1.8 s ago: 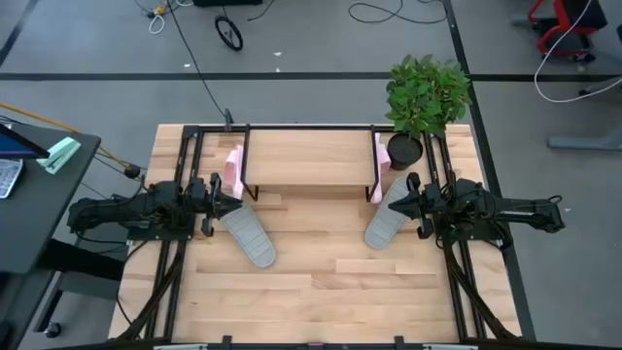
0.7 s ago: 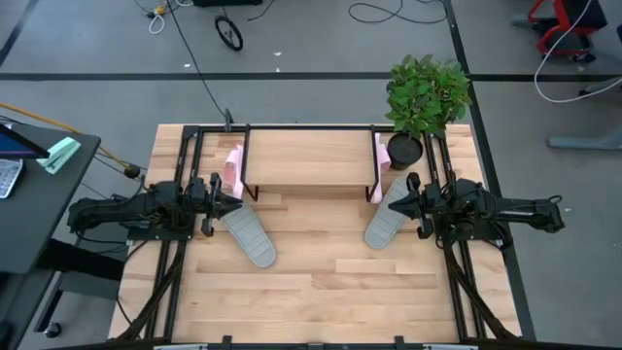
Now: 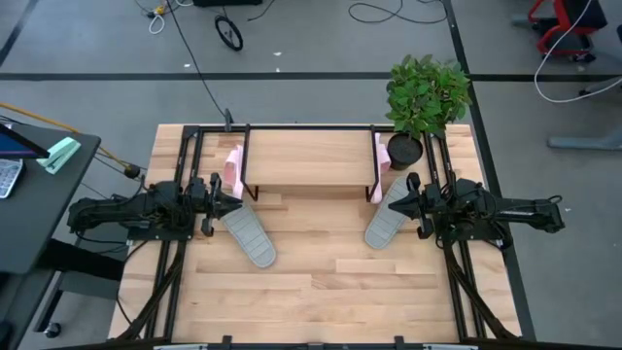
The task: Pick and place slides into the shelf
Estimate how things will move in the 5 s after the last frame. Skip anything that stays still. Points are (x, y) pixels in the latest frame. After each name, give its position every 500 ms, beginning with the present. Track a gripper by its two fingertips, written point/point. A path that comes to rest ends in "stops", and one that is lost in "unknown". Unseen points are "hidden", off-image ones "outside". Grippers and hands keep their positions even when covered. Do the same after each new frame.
robot's right gripper: (389, 207)/(388, 206) (389, 207)/(388, 206) (389, 206)/(389, 205) (392, 204)/(391, 203) (391, 206)/(390, 205) (407, 189)/(407, 189) (414, 189)/(415, 188) (415, 187)/(423, 183) (408, 194)/(422, 191) (407, 208)/(419, 202) (408, 196)/(422, 192)

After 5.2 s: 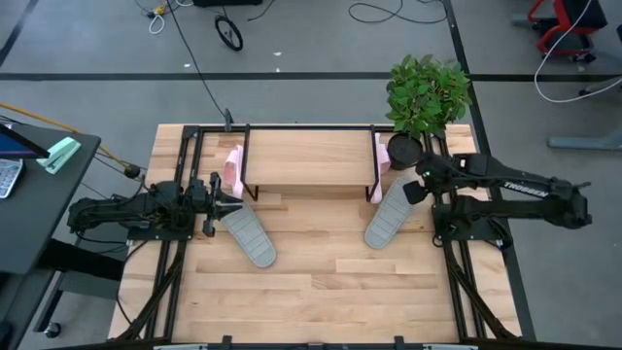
robot's right gripper: (409, 192)/(423, 187) (408, 192)/(421, 188) (407, 193)/(420, 188) (406, 194)/(420, 191) (406, 194)/(420, 191) (405, 198)/(419, 196) (402, 203)/(416, 204) (406, 200)/(413, 200) (410, 195)/(412, 195) (413, 197)/(415, 197) (413, 204)/(414, 203)

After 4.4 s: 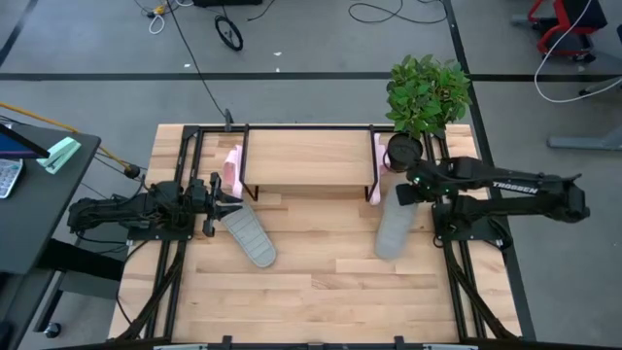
gray slide sandal: (398, 219) (406, 225) (385, 185) (363, 156) (338, 162) (338, 158) (342, 157) (346, 144) (350, 138) (350, 139) (349, 146)
robot's right gripper: (411, 197)/(413, 196) (416, 202)/(418, 201) (377, 202)/(377, 201) (365, 149)/(366, 147) (343, 163)/(344, 162) (354, 156)/(355, 154) (356, 164)/(358, 164) (357, 153)/(357, 152) (361, 145)/(362, 144) (359, 147)/(360, 146) (359, 161)/(360, 160)

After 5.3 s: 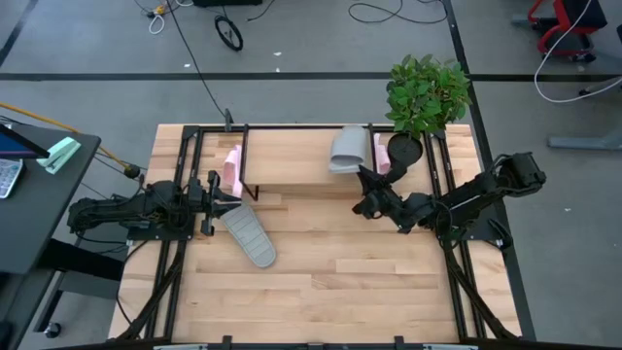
gray slide sandal: (348, 151) (350, 154) (351, 157) (353, 160) stops
robot's right gripper: (356, 167)/(357, 166) (361, 176)/(362, 174) (362, 185)/(367, 180) (361, 187)/(369, 179) (360, 190)/(368, 182) (362, 188)/(371, 181) (364, 189)/(373, 182) (365, 191)/(373, 183) (368, 194)/(376, 186) (369, 204)/(377, 196) (361, 244)/(366, 233)

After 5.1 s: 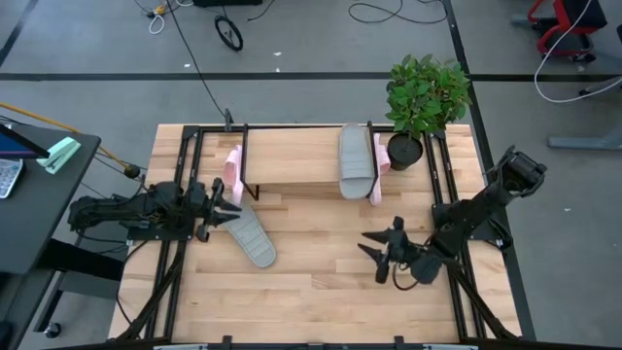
robot's left gripper: (241, 211)/(240, 217) (233, 234)/(232, 236) (224, 251)/(224, 251) (218, 239)/(218, 239) (219, 246)/(219, 246) (222, 252)/(222, 252) (223, 260)/(222, 260) stops
robot's right gripper: (357, 245)/(361, 235) (345, 245)/(348, 235) (317, 264)/(321, 253) (303, 272)/(308, 263) (301, 269)/(307, 260) (292, 257)/(297, 249) (286, 249)/(293, 239) (274, 247)/(282, 236) (266, 250)/(274, 240) stops

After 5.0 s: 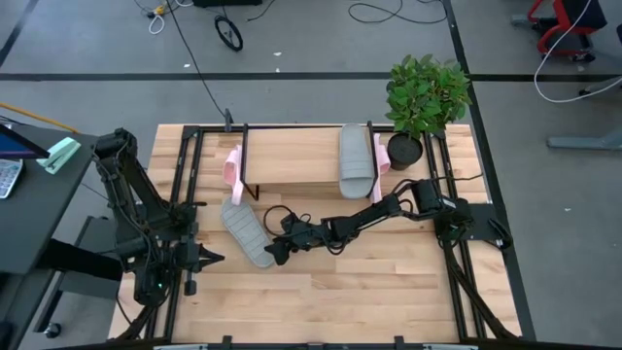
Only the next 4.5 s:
gray slide sandal: (247, 231) (247, 231) (246, 232) (245, 235) (257, 250) (269, 248) (271, 244) (266, 247) (261, 247) (257, 245)
pink slide sandal: (234, 173) (234, 173) (233, 174) (225, 181) (211, 194) (208, 199) stops
robot's left gripper: (224, 259)/(224, 259) (224, 259)/(224, 259) (224, 258)/(224, 259) (224, 259)/(224, 260) (225, 259)/(224, 261) (227, 262)/(227, 264) (222, 248)/(222, 254) (220, 224)/(219, 242) (225, 221)/(224, 240) (231, 224)/(229, 238)
robot's right gripper: (264, 249)/(272, 241) (264, 249)/(272, 241) (262, 253)/(270, 245) (257, 261)/(259, 258) (279, 289)/(280, 286) (299, 262)/(301, 258) (304, 261)/(305, 257) (295, 264)/(296, 260) (284, 264)/(285, 260) (283, 264)/(283, 260)

